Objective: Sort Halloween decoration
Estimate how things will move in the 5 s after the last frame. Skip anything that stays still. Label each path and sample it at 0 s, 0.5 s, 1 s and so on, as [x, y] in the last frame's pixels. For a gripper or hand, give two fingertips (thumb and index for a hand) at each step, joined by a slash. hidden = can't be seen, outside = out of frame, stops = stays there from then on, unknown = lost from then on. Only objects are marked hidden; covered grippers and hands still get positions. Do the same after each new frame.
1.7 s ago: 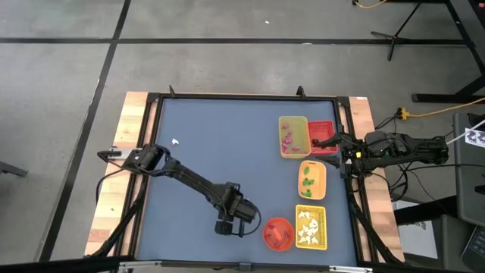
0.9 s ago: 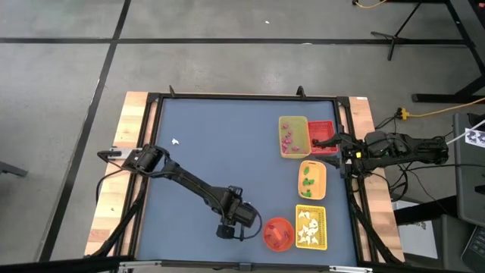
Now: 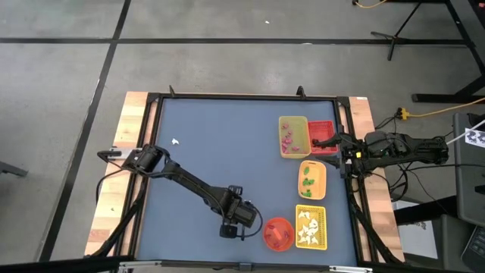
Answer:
small white ghost decoration: hidden hidden hidden hidden hidden hidden hidden hidden [292, 206] [299, 211] [307, 216]
robot's left gripper: [237, 211]/[236, 216] [236, 212]/[236, 216] [236, 209]/[235, 217] [234, 208]/[233, 216] [234, 210]/[234, 216] [234, 211]/[234, 215] [243, 215]/[242, 218] [256, 213]/[256, 216] [285, 206]/[285, 209] [300, 211]/[300, 214] [306, 214]/[306, 217]

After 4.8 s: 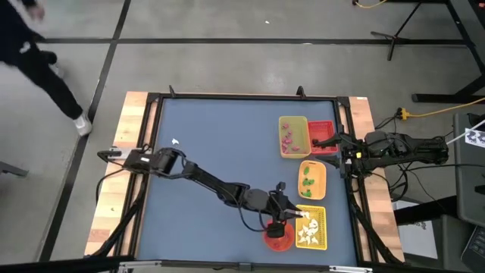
small white ghost decoration: [305, 215] [311, 219] [313, 221] stops
passerby's hand: [33, 19]/[41, 20] [32, 110]/[39, 107] outside outside outside outside outside outside outside outside outside
robot's left gripper: [302, 213]/[302, 216] [313, 219]/[313, 223] [313, 217]/[313, 224] [312, 196]/[312, 204] [251, 146]/[253, 154] [210, 136]/[213, 142] [183, 136]/[188, 140] [171, 140]/[177, 145] [172, 137]/[180, 142] [173, 141]/[182, 144] [181, 137]/[189, 140]
robot's right gripper: [315, 158]/[315, 146] [315, 158]/[315, 146] [315, 158]/[315, 146] [329, 152]/[328, 141] [312, 159]/[311, 148] [308, 163]/[307, 152] stops

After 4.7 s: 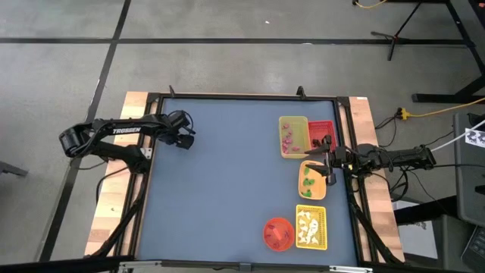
robot's left gripper: [175, 141]/[183, 143] [182, 135]/[190, 138] [180, 137]/[188, 140] [180, 139]/[186, 141] [181, 140]/[186, 142] [182, 141]/[185, 142] [183, 142]/[184, 142] [186, 140]/[187, 140] [203, 144]/[203, 144] [205, 150]/[207, 151] [200, 149]/[206, 153]

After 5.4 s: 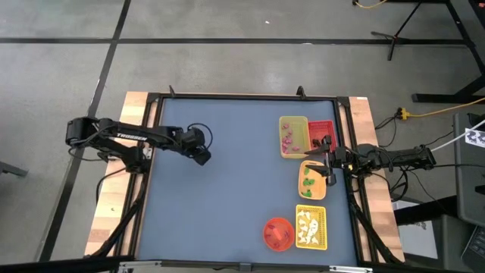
small white ghost decoration: hidden hidden hidden hidden hidden hidden hidden hidden [227, 149] [251, 167] [277, 189]
robot's left gripper: [198, 150]/[204, 155] [198, 150]/[204, 155] [198, 153]/[204, 158] [199, 153]/[203, 158] [199, 154]/[203, 157] [200, 155]/[202, 157] [203, 154]/[204, 156] [209, 153]/[210, 154] [226, 150]/[228, 151] [244, 163]/[245, 165] [282, 194]/[282, 197]

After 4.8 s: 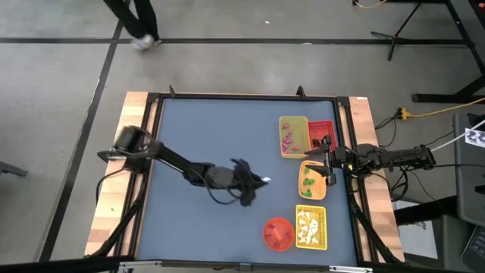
small white ghost decoration: [266, 180] [293, 203] [309, 217] stops
robot's left gripper: [265, 180]/[266, 182] [302, 207]/[303, 210] [312, 217]/[312, 221] [312, 213]/[313, 222] [306, 195]/[306, 198] [277, 165]/[277, 165] [222, 148]/[222, 148] [201, 142]/[202, 142] [203, 144]/[203, 144] [203, 148]/[203, 148] [200, 149]/[200, 149]

